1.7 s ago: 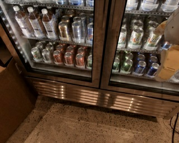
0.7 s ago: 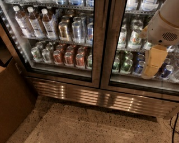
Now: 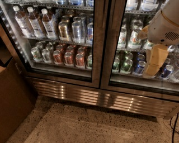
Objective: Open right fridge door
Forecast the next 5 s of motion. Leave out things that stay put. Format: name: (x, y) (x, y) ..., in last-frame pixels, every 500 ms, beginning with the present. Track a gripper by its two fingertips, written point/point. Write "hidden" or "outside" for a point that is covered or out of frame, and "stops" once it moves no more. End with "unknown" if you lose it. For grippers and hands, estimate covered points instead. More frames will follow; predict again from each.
robot gripper: (139, 36)/(144, 77) (138, 37)/(147, 76) (137, 38)/(150, 76) (133, 38)/(149, 76) (122, 39)/(140, 79) (121, 39)/(141, 79) (119, 39)/(141, 77) (117, 38)/(140, 75) (121, 36)/(139, 76) (126, 34)/(137, 76) (128, 32)/(136, 76)

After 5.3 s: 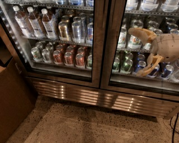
steel-framed glass fridge door: (144, 48) (144, 48) (144, 48) (144, 48) (144, 48) (144, 48) (144, 48) (146, 50) (154, 55) stops
robot gripper: (129, 31)/(137, 75) (129, 25)/(137, 69) (130, 17)/(135, 58) (131, 12)/(135, 49) (130, 14)/(133, 47) (128, 18)/(132, 50) (128, 17)/(131, 48) (131, 10)/(133, 42) (133, 9)/(133, 37) (133, 9)/(131, 35) (134, 10)/(131, 25)

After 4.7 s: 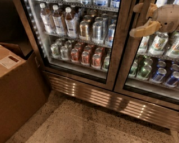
steel-framed glass fridge door: (155, 55) (155, 55) (152, 52) (148, 49) (148, 49) (148, 49) (148, 49) (148, 49) (149, 50) stops
robot gripper: (134, 9)/(130, 34) (133, 11)/(132, 21) (131, 9)/(129, 15) (129, 6)/(126, 13) (129, 5)/(126, 13) (129, 6)/(126, 13) (126, 4)/(126, 20) (123, 3)/(126, 28) (124, 3)/(126, 29) (124, 2)/(124, 28) (124, 3)/(121, 21)

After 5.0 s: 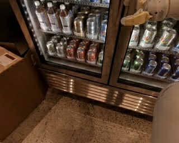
steel-framed glass fridge door: (150, 50) (149, 50) (148, 48) (146, 45) (146, 43) (146, 42) (147, 42) (146, 42) (146, 41) (145, 40) (144, 39)
robot gripper: (124, 3)/(121, 21) (124, 4)/(123, 13) (125, 4)/(122, 13) (122, 6)/(119, 13) (119, 10)/(119, 12) (119, 11)/(119, 13) (120, 11)/(119, 13) (119, 11)/(119, 13) (118, 10)/(119, 18) (117, 7)/(121, 24) (120, 2)/(124, 27)

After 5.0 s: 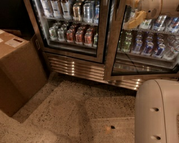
steel-framed glass fridge door: (144, 39) (145, 40) (146, 41) (147, 42) (148, 42) (148, 42) (149, 43) (150, 44) (152, 46) (154, 47) (155, 49)
robot gripper: (120, 2)/(124, 27) (132, 0)/(133, 25) (146, 0)/(145, 22) (156, 0)/(154, 21) (155, 0)/(152, 25) (153, 2)/(150, 36) (150, 21)/(146, 53) (148, 41)/(144, 72) (147, 49)/(142, 80) (146, 49)/(140, 82) (144, 50)/(138, 84)

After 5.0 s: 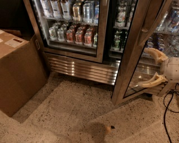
steel-framed glass fridge door: (155, 49) (155, 49) (155, 49) (155, 49) (155, 49) (156, 49) (158, 53) (159, 59) (161, 68) (163, 79) (164, 89)
robot gripper: (144, 50)/(138, 84) (144, 50)/(137, 73) (144, 50)/(138, 67) (144, 50)/(139, 64) (144, 51)/(140, 64) (154, 59)/(152, 64) (162, 63)/(161, 66) (169, 66)/(168, 69) (170, 75)/(169, 78) (168, 87)/(166, 90) (165, 99)/(164, 102)

